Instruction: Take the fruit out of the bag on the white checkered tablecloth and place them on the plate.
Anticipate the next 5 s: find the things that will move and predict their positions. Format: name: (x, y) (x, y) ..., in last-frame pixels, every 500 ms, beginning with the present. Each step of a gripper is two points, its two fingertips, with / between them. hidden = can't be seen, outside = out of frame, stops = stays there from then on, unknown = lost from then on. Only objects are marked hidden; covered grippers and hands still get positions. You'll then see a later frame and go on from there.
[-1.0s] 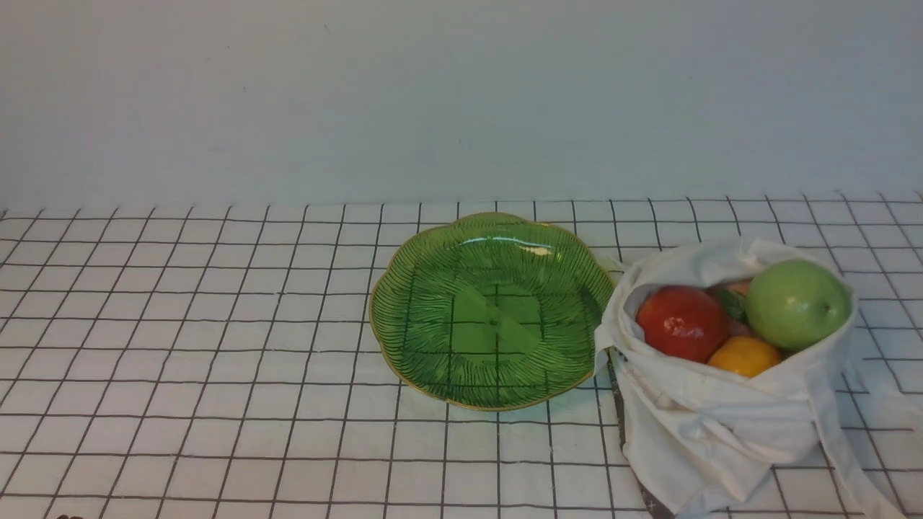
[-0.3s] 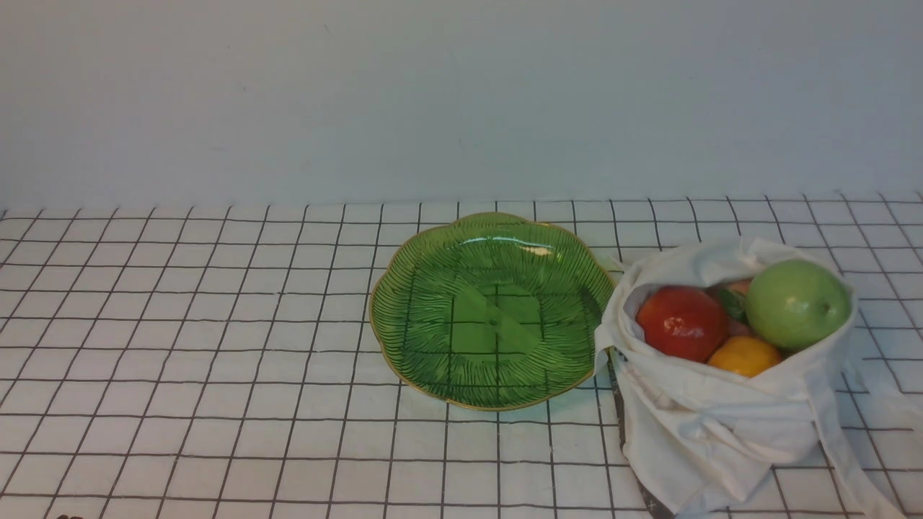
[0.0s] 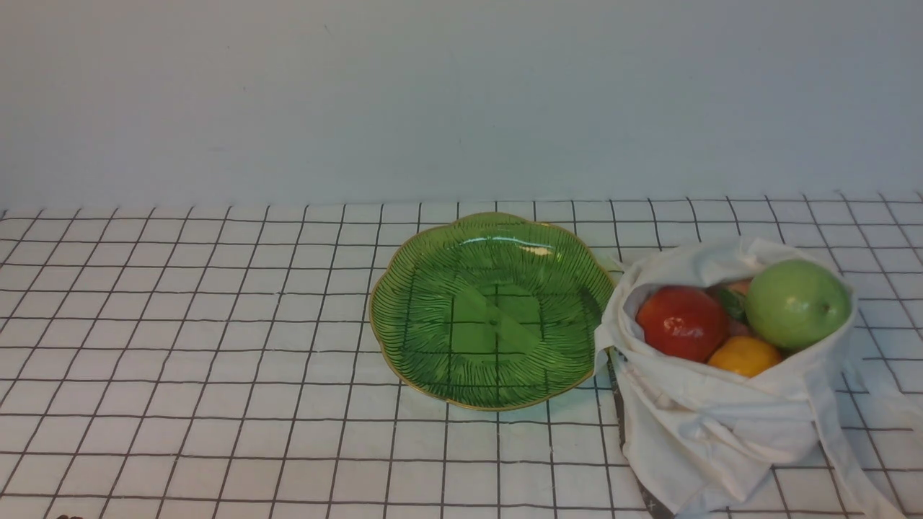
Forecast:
green apple: (798, 306) (798, 306) (798, 306) (798, 306) (798, 306) (800, 290) (808, 252) (796, 179) (552, 253) (505, 300) (458, 346)
robot's right gripper: outside outside outside outside (826, 266)/(902, 260) (766, 282)/(841, 269) (760, 290)/(825, 280) (763, 161)/(833, 156) (502, 241)/(556, 227) (491, 258)/(548, 235) (565, 63)/(591, 49)

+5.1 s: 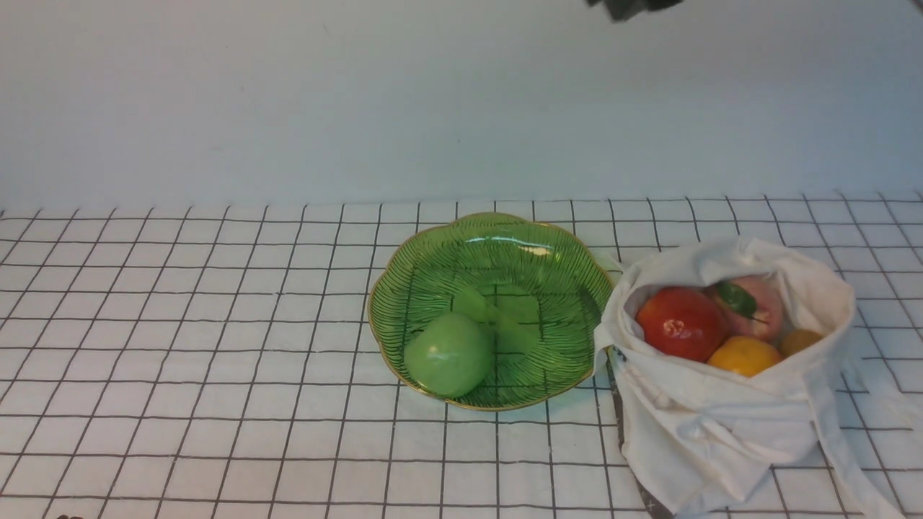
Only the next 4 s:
green apple: (448, 355) (449, 324) (466, 340) (457, 331) (463, 350) (451, 336) (456, 350) stops
robot's right gripper: (610, 5)/outside outside outside outside outside outside outside stops

